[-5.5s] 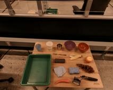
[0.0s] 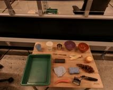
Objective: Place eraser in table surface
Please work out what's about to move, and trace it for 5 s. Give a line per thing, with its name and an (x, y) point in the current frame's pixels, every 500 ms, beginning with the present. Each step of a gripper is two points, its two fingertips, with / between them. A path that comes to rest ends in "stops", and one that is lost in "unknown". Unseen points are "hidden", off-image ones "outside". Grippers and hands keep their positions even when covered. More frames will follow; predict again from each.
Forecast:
robot's right gripper: outside outside outside outside/(112, 73) outside/(112, 75) outside/(112, 76) outside/(109, 75) outside/(90, 75) outside/(71, 72) (74, 80)/(68, 70) (72, 83)/(65, 71)

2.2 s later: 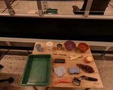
robot's right gripper: outside/(112, 75) outside/(112, 76) outside/(100, 75) outside/(82, 75) (77, 85)/(67, 70) (74, 80)/(69, 72) (73, 85)/(64, 70) (72, 85)/(64, 71) (70, 84)/(65, 75) (70, 83)/(66, 77) (70, 81)/(69, 79)

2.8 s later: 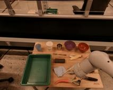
robot's right gripper: (72, 83)/(65, 71) (74, 86)/(64, 70) (71, 85)/(64, 73) (69, 83)/(66, 77) (69, 82)/(67, 78) (71, 82)/(70, 79) (72, 82)/(71, 80) (73, 83)/(72, 79) (75, 82)/(73, 80) (75, 83)/(74, 80) (75, 84)/(73, 80)

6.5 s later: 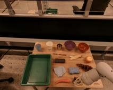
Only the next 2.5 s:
robot's right gripper: (77, 86)/(75, 82) (78, 88)/(70, 76) (76, 84)/(66, 71) (71, 76)/(63, 64) (65, 69)/(59, 58) (59, 68)/(55, 57)

